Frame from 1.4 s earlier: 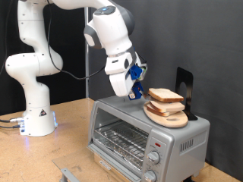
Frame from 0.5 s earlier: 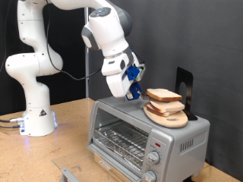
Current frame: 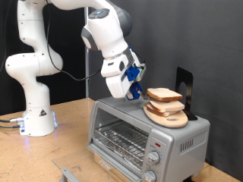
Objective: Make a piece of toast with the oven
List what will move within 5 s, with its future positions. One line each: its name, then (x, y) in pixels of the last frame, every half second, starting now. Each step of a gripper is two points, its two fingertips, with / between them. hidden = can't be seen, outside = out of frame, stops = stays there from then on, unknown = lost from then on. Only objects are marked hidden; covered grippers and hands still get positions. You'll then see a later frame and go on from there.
slice of white bread: (164, 94) (162, 89) (160, 84) (158, 81) (141, 83) (122, 85) (110, 92) (104, 106) (98, 119) (93, 132) (92, 140)
slotted spatula with blue grip block: (139, 93) (137, 89) (135, 84) (133, 82) (116, 84) (96, 86) (84, 92) (78, 105) (73, 116) (67, 127) (67, 134)
gripper: (132, 97)/(135, 90) (132, 97)/(136, 90) (130, 90)/(133, 83) (126, 86)/(129, 79) (110, 88)/(114, 80) (86, 92)/(91, 84) (80, 95)/(85, 87) (67, 112)/(73, 104) (55, 125)/(62, 117) (54, 132)/(61, 123) (60, 139)/(68, 130)

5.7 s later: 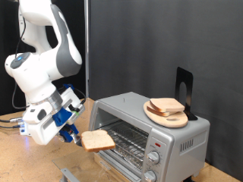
slice of white bread: (98, 140) (105, 140) (110, 137) (111, 134) (107, 133) (103, 135) (108, 135) (114, 134) (120, 134) (123, 137) (125, 138)
slotted spatula with blue grip block: (73, 135) (80, 133) (86, 131) (87, 128) (82, 127) (73, 128) (78, 126) (83, 123) (87, 121) (83, 124) (86, 123)
gripper: (65, 139)/(72, 131) (72, 137)/(79, 129) (79, 135)/(84, 127) (81, 133)/(85, 126) (75, 131)/(78, 123) (66, 131)/(70, 124) (70, 127)/(74, 119) (80, 123)/(84, 116) (79, 124)/(83, 117) (74, 126)/(78, 119) (77, 126)/(82, 118)

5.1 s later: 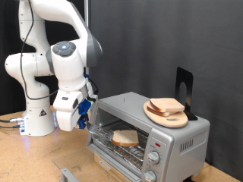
slice of white bread: (126, 138) (130, 137) stops
slotted spatula with blue grip block: (87, 123) (91, 123) (88, 121) (82, 115) (75, 108) (72, 95) (77, 89) (95, 85) (112, 84) (119, 87) (120, 91)
gripper: (78, 125)/(83, 118) (84, 125)/(88, 118) (82, 125)/(86, 117) (66, 122)/(70, 113) (66, 115)/(70, 107) (64, 98)/(68, 90) (66, 95)/(70, 87) (90, 91)/(93, 83) (110, 87)/(111, 80) (115, 95)/(116, 89) (119, 97)/(120, 91)

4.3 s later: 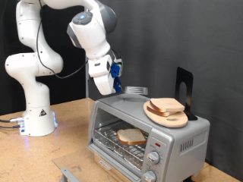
slotted spatula with blue grip block: (118, 86) (120, 89) (121, 93) stops
gripper: (114, 91)/(115, 84) (117, 97)/(119, 91) (119, 100)/(121, 89) (120, 97)/(122, 85) (113, 87)/(115, 74) (102, 84)/(104, 69) (79, 82)/(82, 66) (67, 81)/(71, 64) (52, 88)/(61, 67) (44, 93)/(56, 71) (24, 106)/(39, 85)

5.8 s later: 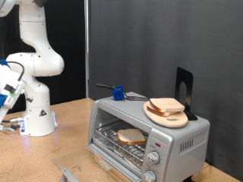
glass oven door with grey handle: (92, 171) (92, 171) (92, 171) (92, 171) (92, 169) (94, 160) (100, 149) (97, 159) (92, 171) stops
gripper: (16, 128)/(31, 104) (17, 144)/(32, 121) (35, 164)/(49, 142) (51, 171)/(64, 150) (61, 162)/(71, 142) (65, 145)/(73, 124) (73, 124)/(78, 102) (80, 106)/(85, 83) (65, 115)/(77, 95) (42, 140)/(59, 122) (38, 159)/(55, 142)

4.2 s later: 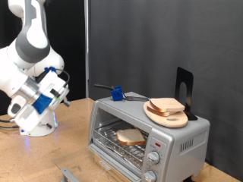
glass oven door with grey handle: (92, 171) (92, 171) (92, 171) (92, 169) (92, 163) (96, 154) (107, 143) (114, 140) (118, 138) stops
gripper: (53, 126)/(68, 107) (40, 147)/(57, 130) (37, 167)/(55, 150) (52, 175)/(66, 156) (66, 155)/(74, 133) (72, 138)/(78, 116) (85, 129)/(93, 107) (102, 130)/(111, 109) (96, 131)/(106, 110) (80, 130)/(89, 108) (70, 128)/(79, 105)

